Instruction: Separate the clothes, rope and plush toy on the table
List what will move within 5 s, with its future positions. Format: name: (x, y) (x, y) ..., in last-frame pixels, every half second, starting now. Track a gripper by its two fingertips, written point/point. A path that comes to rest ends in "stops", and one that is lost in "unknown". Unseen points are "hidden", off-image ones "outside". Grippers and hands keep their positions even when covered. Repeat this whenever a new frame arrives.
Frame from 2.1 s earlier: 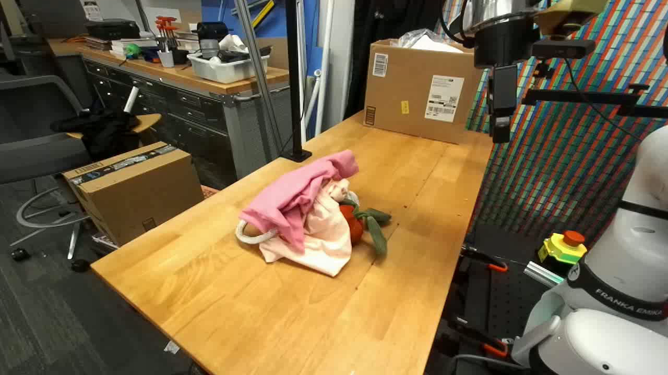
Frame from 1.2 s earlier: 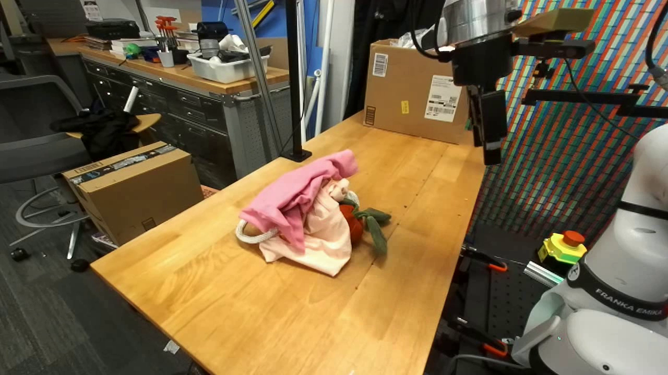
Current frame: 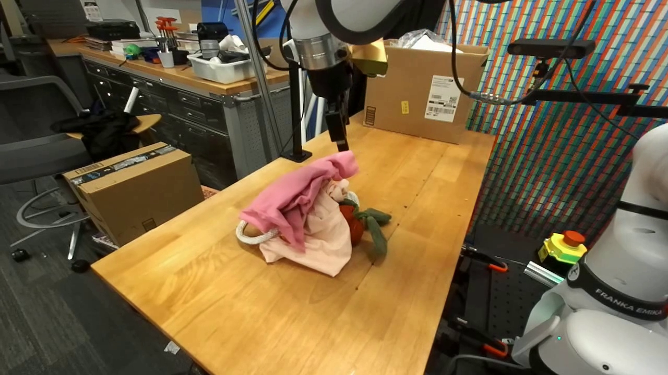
pink cloth: (294, 196) (294, 196) (294, 196) (294, 196) (294, 197) (294, 197) (293, 198) (293, 187) (300, 160) (336, 112) (380, 91)
gripper: (345, 124)/(344, 148) (335, 134)/(342, 155) (332, 137)/(344, 155) (329, 146)/(342, 163) (326, 158)/(339, 174) (327, 161)/(338, 175) (332, 168)/(336, 173) (333, 164)/(334, 166) (331, 109)/(332, 111) (358, 48)/(358, 50) (405, 36)/(404, 37)

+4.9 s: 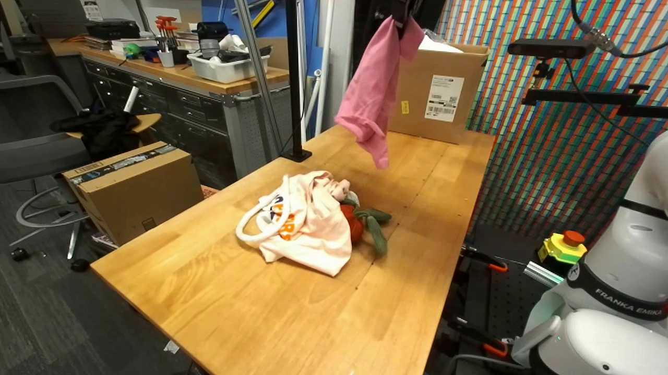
pink cloth: (375, 90) (415, 98) (431, 107) (435, 141) (437, 148) stops
gripper: (398, 35)/(397, 36) (439, 50)/(438, 51) (454, 60)/(452, 60) (466, 56)/(450, 59) (445, 61)/(414, 69) (391, 103)/(362, 115) (362, 149)/(339, 165) (344, 176)/(333, 197) (331, 175)/(330, 198) (323, 172)/(321, 195) (323, 180)/(320, 201)

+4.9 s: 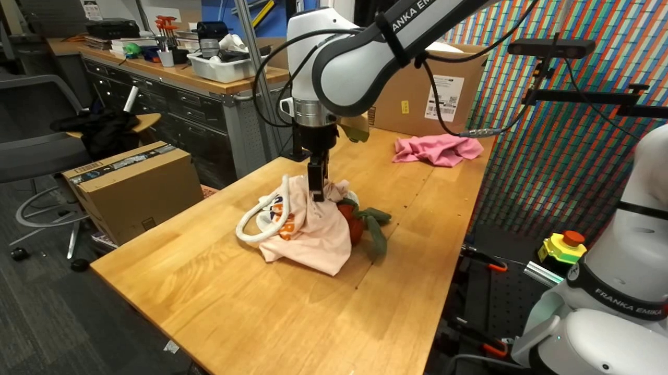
peach printed shirt: (309, 224) (309, 225) (308, 224) (309, 214) (314, 174) (325, 131) (358, 117) (364, 113) (370, 110) (359, 107) (342, 115)
white rope: (264, 214) (264, 214) (264, 214) (264, 207) (274, 175) (286, 148) (314, 149) (317, 162) (320, 176) (323, 184) (323, 184)
gripper: (323, 178)/(320, 200) (324, 186)/(321, 206) (322, 193)/(321, 201) (320, 177)/(319, 182) (326, 125)/(324, 130) (338, 80)/(335, 85) (376, 68)/(373, 74) (432, 78)/(430, 85) (418, 71)/(415, 77) (381, 59)/(376, 64) (363, 71)/(358, 75)

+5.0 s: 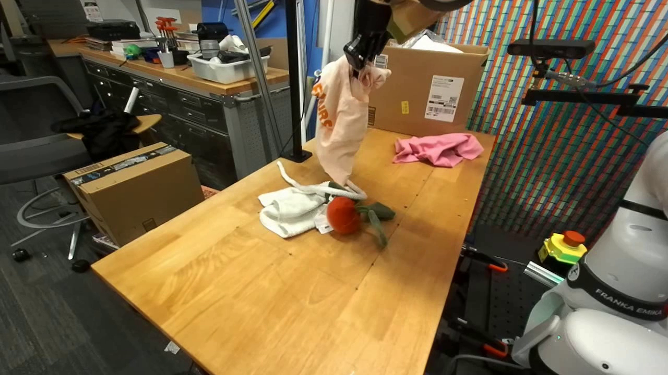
peach printed shirt: (342, 115) (343, 112) (339, 121) (343, 152) stops
gripper: (363, 71)/(358, 75) (363, 80)/(358, 83) (352, 92)/(346, 95) (351, 102)/(335, 112) (365, 106)/(346, 121) (374, 134)/(363, 150) (369, 168)/(363, 189) (354, 189)/(341, 210) (353, 195)/(335, 217) (355, 186)/(334, 210) (361, 189)/(336, 211)

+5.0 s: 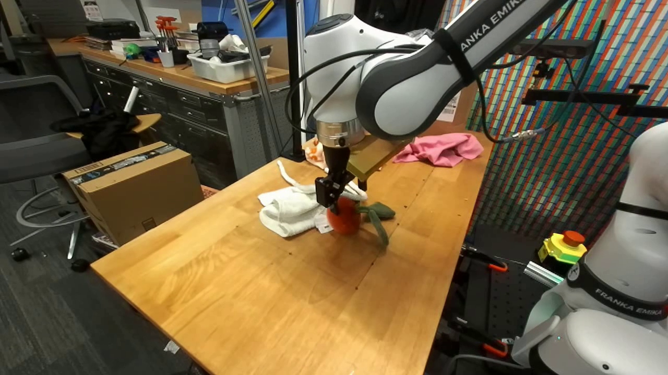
white rope: (323, 184) (323, 185) (323, 187) (324, 188) (324, 189) (324, 189) (330, 195) (333, 201) (334, 205) stops
red radish plush toy: (354, 215) (355, 216) (359, 217) (362, 219) (364, 221) (361, 220) (347, 226) (341, 230) (346, 234) (351, 242) (345, 259)
gripper: (361, 189)/(336, 211) (352, 198)/(320, 214) (357, 206)/(322, 218) (362, 211)/(327, 221) (358, 217)/(337, 223) (350, 221)/(343, 223) (339, 227)/(332, 228) (342, 230)/(337, 230) (359, 229)/(355, 229) (361, 239)/(360, 240) (355, 254)/(355, 257)

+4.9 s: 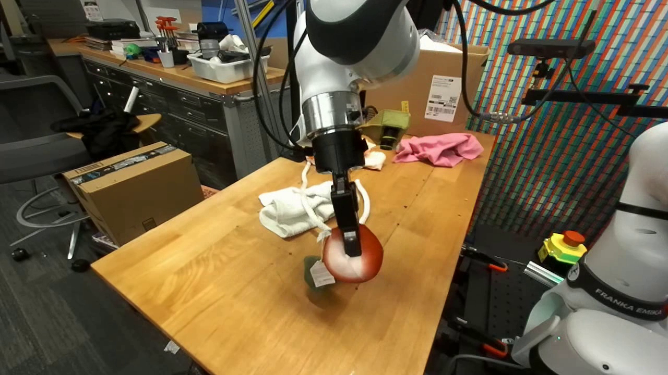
red radish plush toy: (347, 256) (335, 277) (327, 300) (318, 319) (315, 324) (319, 316) (319, 331) stops
gripper: (356, 252)/(356, 254) (345, 269)/(346, 273) (339, 293)/(340, 297) (329, 312)/(330, 317) (326, 318)/(327, 323) (333, 296)/(338, 309) (327, 277)/(335, 300) (320, 229)/(324, 257) (318, 194)/(319, 227) (330, 178)/(326, 211) (342, 164)/(335, 195)

